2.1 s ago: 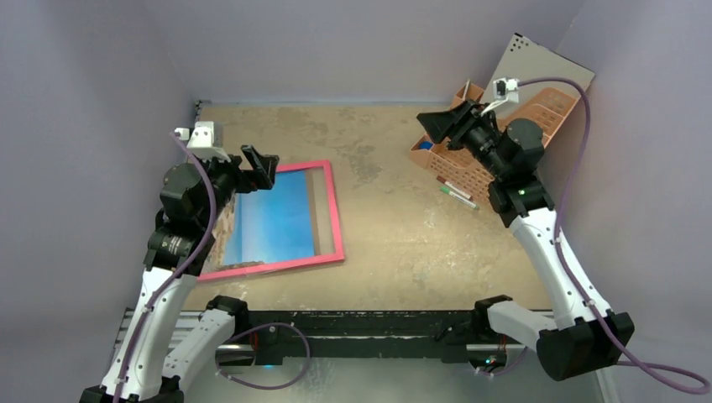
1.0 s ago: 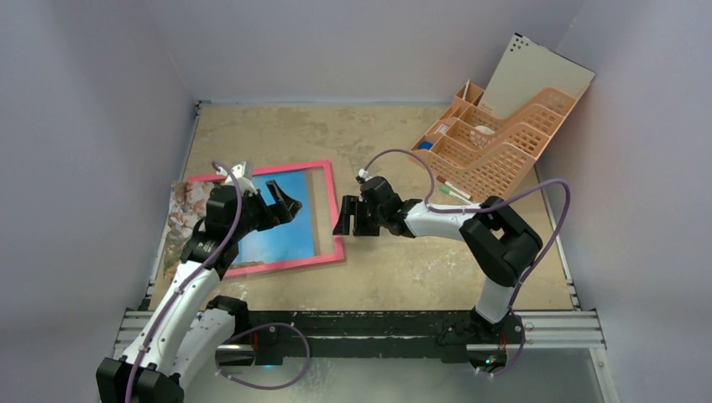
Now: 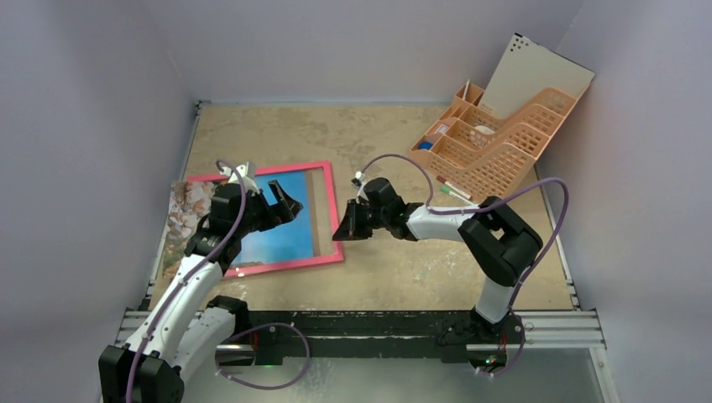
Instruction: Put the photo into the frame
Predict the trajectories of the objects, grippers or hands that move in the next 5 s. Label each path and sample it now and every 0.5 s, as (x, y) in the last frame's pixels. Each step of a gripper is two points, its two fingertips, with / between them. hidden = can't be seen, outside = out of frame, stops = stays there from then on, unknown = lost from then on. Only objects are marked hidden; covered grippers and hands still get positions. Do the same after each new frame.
pink wooden picture frame: (260, 219) (258, 217) (258, 217) (258, 217) (258, 217) (258, 217) (254, 220) (246, 224) (240, 231) (238, 238) (238, 239)
seaside photo with blue sky: (239, 220) (238, 220) (238, 220) (238, 220) (238, 220) (238, 220) (235, 224) (231, 228) (228, 233) stops
robot's left gripper: (274, 213)/(301, 205) (274, 216)/(300, 206) (275, 226)/(300, 214) (273, 228)/(298, 216) (264, 227)/(290, 215) (257, 223)/(284, 210) (256, 218)/(283, 205) (246, 205)/(275, 193) (251, 199)/(281, 189) (276, 221)/(302, 213) (271, 231)/(295, 219)
robot's right gripper: (334, 237)/(334, 238) (321, 225)/(327, 225) (329, 206)/(342, 205) (324, 213)/(337, 210) (331, 208)/(334, 207) (329, 207)/(334, 206) (327, 204)/(333, 204) (318, 206)/(323, 206) (311, 197)/(316, 197) (310, 192)/(310, 192) (311, 215)/(325, 213)

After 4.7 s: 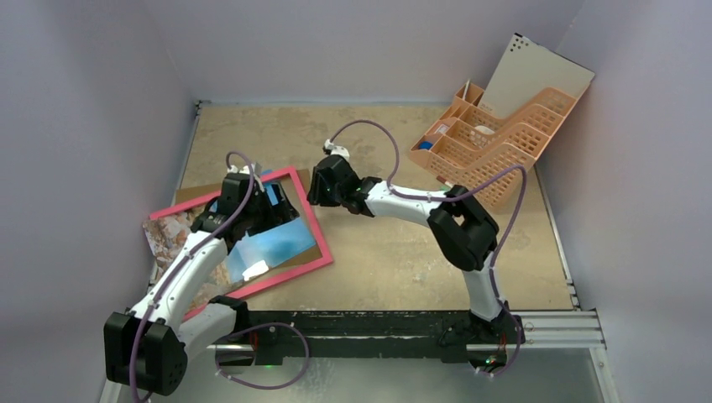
pink wooden picture frame: (238, 239) (238, 239) (241, 240) (244, 240) (246, 239) (249, 235) (249, 233) (244, 228) (233, 223) (223, 219) (228, 201)
seaside photo with blue sky: (227, 237) (227, 237) (229, 236) (232, 235) (237, 234) stops
robot's left gripper: (272, 223)/(297, 214) (272, 226)/(295, 213) (280, 211)/(302, 197) (283, 203)/(304, 188) (292, 201)/(311, 185) (310, 190)/(325, 178) (317, 194)/(325, 187) (315, 189)/(320, 185) (308, 183)/(313, 180) (292, 177)/(298, 173) (294, 159)/(300, 156)
robot's right gripper: (309, 198)/(319, 198) (312, 223)/(326, 219) (316, 236)/(328, 232) (318, 238)/(326, 235) (321, 233)/(327, 231) (323, 226)/(329, 224) (322, 224)/(328, 222) (311, 222)/(329, 218) (306, 219)/(324, 214) (291, 224)/(299, 218) (295, 207)/(299, 205)

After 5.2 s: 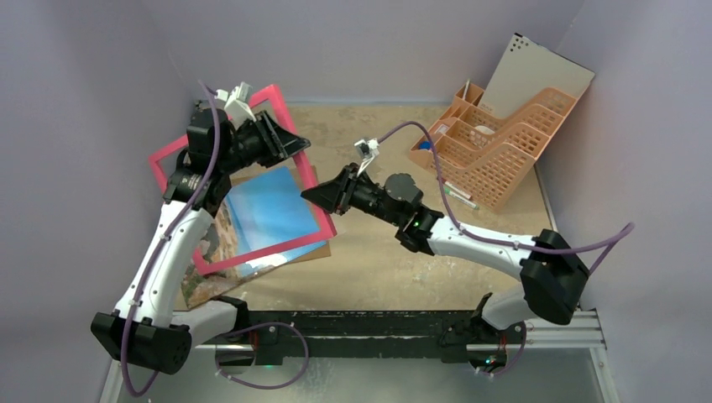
pink wooden picture frame: (237, 185) (250, 200) (257, 203) (268, 196) (273, 163) (276, 160) (272, 154) (281, 151) (291, 137) (288, 115) (304, 110)
robot's left gripper: (301, 143)/(307, 141) (294, 133)/(313, 130) (285, 138)/(310, 137) (267, 152)/(296, 157) (290, 165)/(310, 187) (297, 168)/(312, 191) (295, 177)/(302, 186) (299, 171)/(306, 180) (299, 131)/(307, 139) (293, 100)/(302, 105) (297, 94)/(305, 99)
robot's right gripper: (302, 193)/(305, 191) (311, 185)/(314, 185) (314, 183)/(318, 183) (311, 166)/(316, 169) (328, 125)/(331, 129) (329, 121)/(331, 127) (328, 115)/(330, 121) (324, 99)/(330, 117) (338, 81)/(341, 100) (368, 105)/(381, 113) (361, 125)/(385, 125)

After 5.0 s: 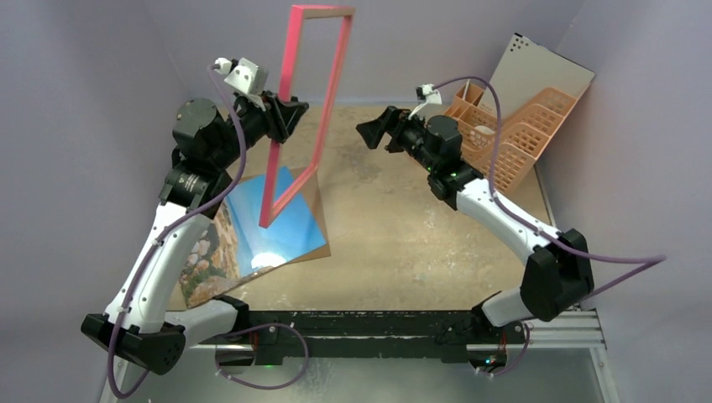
pink wooden picture frame: (305, 110) (324, 129) (326, 140) (333, 164) (345, 189) (356, 208) (362, 208) stops
robot's left gripper: (298, 97)/(307, 102) (306, 119)/(312, 124) (303, 123)/(309, 128) (293, 150)/(299, 152) (302, 176)/(308, 175) (307, 197)/(313, 195) (303, 201)/(313, 198) (276, 197)/(292, 194) (247, 184)/(270, 177) (263, 192)/(282, 184) (268, 199)/(280, 190)
robot's right gripper: (359, 125)/(384, 125) (347, 131)/(370, 131) (359, 136)/(365, 136) (377, 164)/(383, 164) (400, 196)/(406, 195) (408, 212)/(415, 211) (415, 207)/(422, 206) (413, 201)/(435, 199) (381, 172)/(406, 171) (333, 195)/(356, 191) (294, 207)/(318, 200)

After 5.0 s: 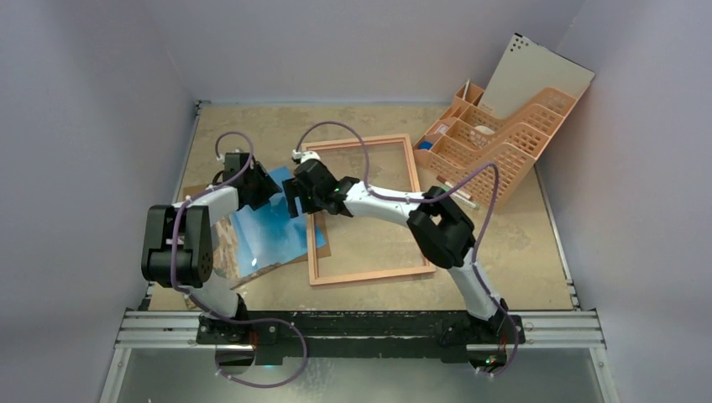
pink wooden picture frame: (365, 207) (364, 210) (368, 205) (371, 200) stops
robot's left gripper: (268, 199)/(280, 190) (269, 201)/(279, 191) (269, 201)/(279, 190) (269, 201)/(279, 191) (271, 190)/(281, 181) (270, 172)/(284, 164) (265, 163)/(282, 161) (268, 168)/(284, 169) (275, 164)/(286, 163) (282, 165)/(291, 163) (285, 168)/(292, 163)
robot's right gripper: (293, 208)/(316, 200) (302, 209)/(312, 205) (314, 214)/(319, 211) (333, 222)/(338, 219) (328, 207)/(334, 204) (325, 203)/(344, 196) (309, 198)/(330, 197) (304, 220)/(323, 223) (300, 226)/(319, 230) (297, 227)/(315, 231) (294, 229)/(311, 233)

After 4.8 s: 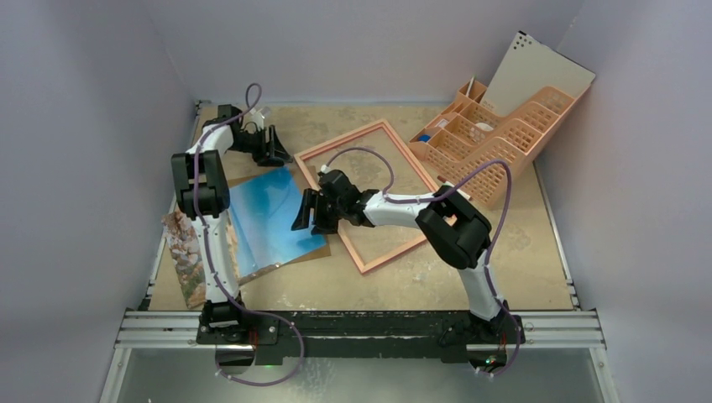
robot's left gripper: (285, 166)/(293, 162) (284, 172)/(290, 168) (282, 176)/(288, 172) (274, 177)/(281, 173) (245, 189)/(259, 183) (266, 231)/(277, 223) (253, 230)/(264, 221) (244, 214)/(253, 204) (231, 201)/(241, 192) (227, 209)/(238, 202) (231, 193)/(243, 185)
robot's right gripper: (294, 229)/(312, 232) (291, 231)/(307, 234) (296, 202)/(313, 206) (291, 187)/(310, 188) (303, 202)/(324, 199) (313, 212)/(333, 213) (314, 220)/(334, 224) (312, 220)/(334, 219) (314, 230)/(337, 227) (310, 247)/(333, 251) (304, 252)/(327, 257)

